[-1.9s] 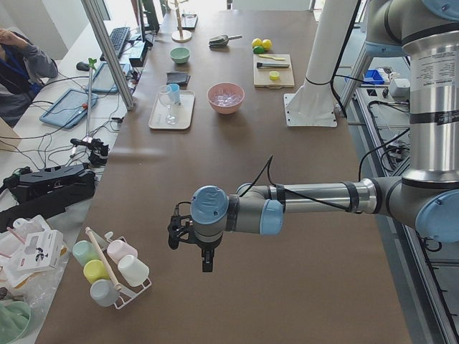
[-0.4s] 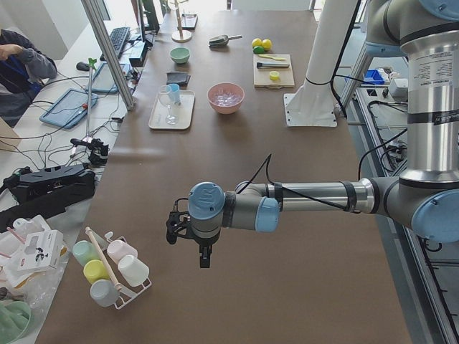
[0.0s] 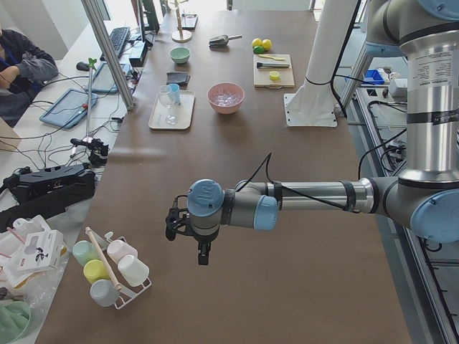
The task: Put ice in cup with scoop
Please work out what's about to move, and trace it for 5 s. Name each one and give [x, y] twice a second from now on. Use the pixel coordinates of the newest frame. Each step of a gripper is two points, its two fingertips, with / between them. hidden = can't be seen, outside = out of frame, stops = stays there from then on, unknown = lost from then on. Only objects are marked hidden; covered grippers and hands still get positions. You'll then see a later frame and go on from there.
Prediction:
metal scoop: [222, 40] [222, 40] [222, 40] [222, 40] [222, 40] [222, 40] [222, 40] [220, 37] [218, 32] [219, 28] [221, 23]
robot's left gripper: [205, 258]/[207, 232] [203, 253]/[207, 227] [200, 236]/[206, 213] [202, 211]/[213, 193] [221, 155]/[236, 145] [233, 128]/[249, 125] [226, 123]/[242, 123] [220, 125]/[237, 125] [211, 124]/[227, 125] [210, 121]/[226, 123] [207, 117]/[223, 118]
robot's right gripper: [231, 13]/[232, 9] [232, 20]/[233, 15] [235, 29]/[234, 24] [233, 35]/[232, 30] [234, 41]/[233, 35] [236, 44]/[234, 39] [237, 45]/[236, 42] [238, 43]/[237, 41] [235, 38]/[234, 36] [232, 30]/[232, 29] [237, 24]/[235, 23]

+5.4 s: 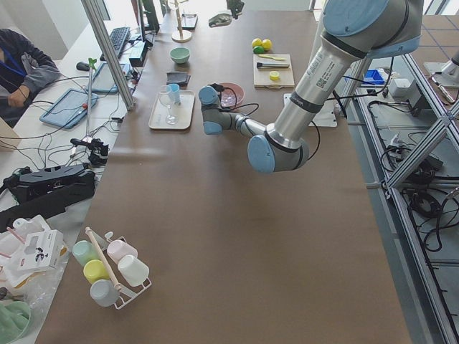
metal scoop: [223, 19] [226, 25] [229, 31] [231, 37] [230, 44] [228, 51] [227, 59] [226, 65] [225, 70] [225, 72] [225, 74]
robot's right gripper: [237, 22]/[235, 21] [241, 23]/[238, 22] [240, 28]/[236, 27] [240, 28]/[237, 27] [243, 30]/[239, 30] [235, 37]/[232, 37] [234, 44]/[230, 44] [231, 49]/[227, 49] [230, 54]/[226, 54] [230, 56]/[227, 56] [231, 58]/[227, 58]

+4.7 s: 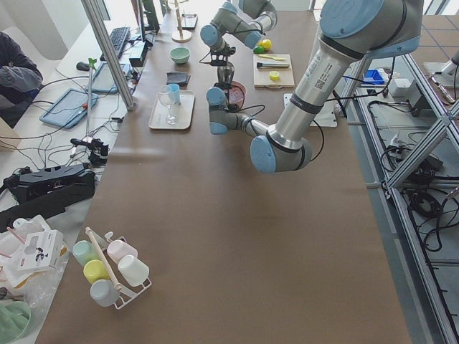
robot's right gripper: [231, 57]/[227, 57] [231, 59]/[227, 59] [231, 60]/[228, 60] [232, 63]/[229, 63] [232, 68]/[228, 67] [231, 71]/[228, 70] [233, 71]/[229, 70] [235, 68]/[232, 67] [235, 68]/[232, 68] [235, 71]/[231, 70] [234, 72]/[230, 71]

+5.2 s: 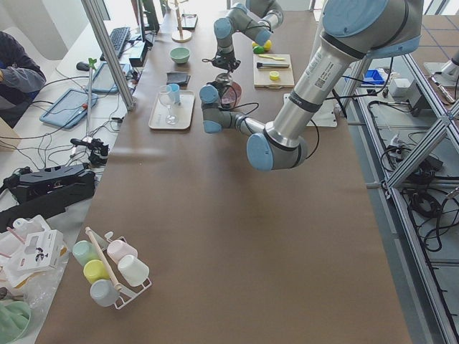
metal scoop: [224, 80] [223, 79] [223, 79] [222, 78] [225, 69] [222, 65] [217, 63] [211, 60] [206, 59] [200, 59] [193, 63]
robot's left gripper: [210, 110]/[226, 111] [210, 110]/[225, 111] [210, 110]/[225, 111] [210, 109]/[225, 111] [210, 110]/[226, 112] [211, 113]/[228, 114] [213, 119]/[230, 118] [211, 122]/[228, 120] [207, 124]/[225, 122] [196, 136]/[214, 132] [185, 150]/[203, 143]
robot's right gripper: [234, 73]/[230, 72] [233, 75]/[230, 74] [234, 76]/[230, 75] [234, 76]/[231, 75] [238, 69]/[235, 68] [234, 64]/[231, 63] [231, 65]/[228, 63] [228, 60]/[226, 59] [226, 56]/[224, 54] [218, 56]/[216, 54] [212, 60]/[210, 58]

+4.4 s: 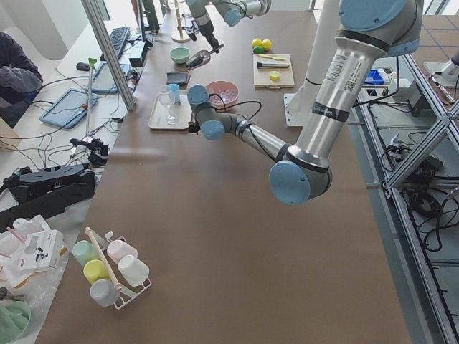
metal scoop: [201, 59] [194, 63] [188, 66] [186, 67] [186, 67] [186, 67] [186, 62] [188, 54] [202, 45] [215, 39] [222, 45]
robot's left gripper: [198, 134]/[216, 130] [186, 149]/[204, 142] [183, 157]/[199, 147] [179, 182]/[195, 167] [192, 222]/[204, 202] [206, 242]/[213, 217] [209, 246]/[214, 221] [210, 250]/[214, 224] [210, 251]/[213, 225] stops
robot's right gripper: [219, 55]/[218, 54] [212, 59]/[211, 58] [207, 61]/[206, 59] [204, 62]/[203, 60] [203, 62]/[202, 60] [203, 60]/[202, 58] [203, 57]/[201, 56] [205, 47]/[203, 45] [220, 37]/[219, 35] [233, 39]/[233, 37] [239, 48]/[239, 46]

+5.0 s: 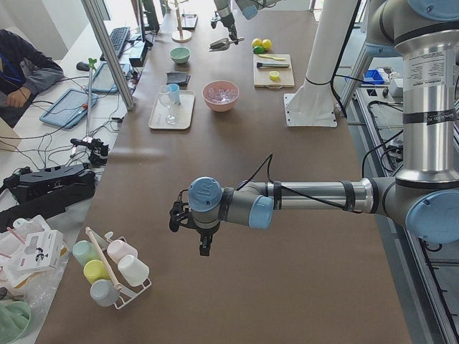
metal scoop: [222, 44] [224, 49] [225, 54] [227, 52] stops
robot's right gripper: [238, 47]/[238, 45] [241, 55]/[241, 53] [241, 57]/[241, 56] [246, 53]/[246, 51] [248, 51]/[247, 49] [245, 51]/[245, 49] [238, 49]/[238, 44] [229, 36]/[231, 30] [224, 16]/[226, 11] [231, 3]/outside [234, 5]/outside

